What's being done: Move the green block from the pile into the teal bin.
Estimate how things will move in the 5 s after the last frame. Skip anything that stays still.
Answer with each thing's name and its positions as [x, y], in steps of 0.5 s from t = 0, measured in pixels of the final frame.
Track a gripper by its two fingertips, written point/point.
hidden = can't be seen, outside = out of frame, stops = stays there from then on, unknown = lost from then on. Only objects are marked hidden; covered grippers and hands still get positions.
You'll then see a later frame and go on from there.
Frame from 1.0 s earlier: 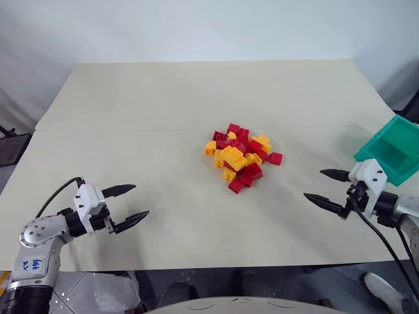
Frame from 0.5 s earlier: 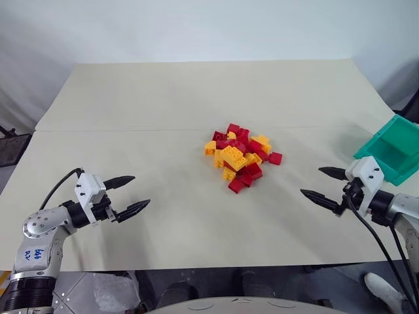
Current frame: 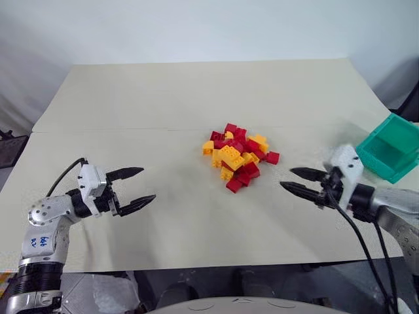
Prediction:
long yellow block: [232, 158] [232, 158] [226, 139] [220, 130] [221, 129] [222, 129] [222, 129] [222, 129] [221, 129] stops
small yellow block: [253, 158] hidden hidden [271, 173] stops
red block: [251, 170] hidden [255, 173] [259, 183] stops
left gripper: [144, 169]/[156, 196] [156, 171]/[163, 203] [164, 167]/[170, 199] [168, 166]/[173, 197] [169, 166]/[174, 196] [170, 166]/[175, 196] [171, 163]/[176, 194] [169, 162]/[175, 194] [172, 164]/[178, 195] [172, 162]/[179, 193] [174, 158]/[181, 190]
right gripper: [289, 169]/[279, 183] [217, 175]/[216, 177] [229, 153]/[230, 157] [257, 141]/[256, 149] [296, 146]/[290, 161] [336, 151]/[324, 174] [318, 144]/[302, 168] [261, 131]/[246, 152] [231, 134]/[227, 153] [231, 136]/[230, 151] [243, 131]/[234, 147]

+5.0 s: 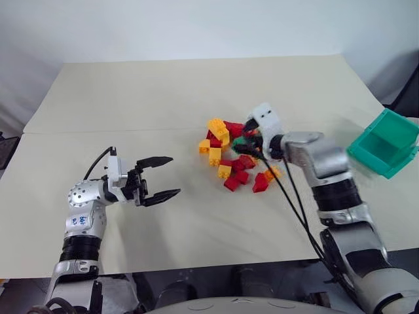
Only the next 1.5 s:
green block: [240, 144] [363, 108] [409, 131] [385, 148]
left gripper: [174, 158]/[181, 190] [221, 141]/[230, 172] [263, 141]/[272, 172] [261, 135]/[274, 164]
right gripper: [243, 131]/[234, 147] [362, 107]/[350, 114] [403, 122]/[397, 138] [407, 116]/[400, 132]

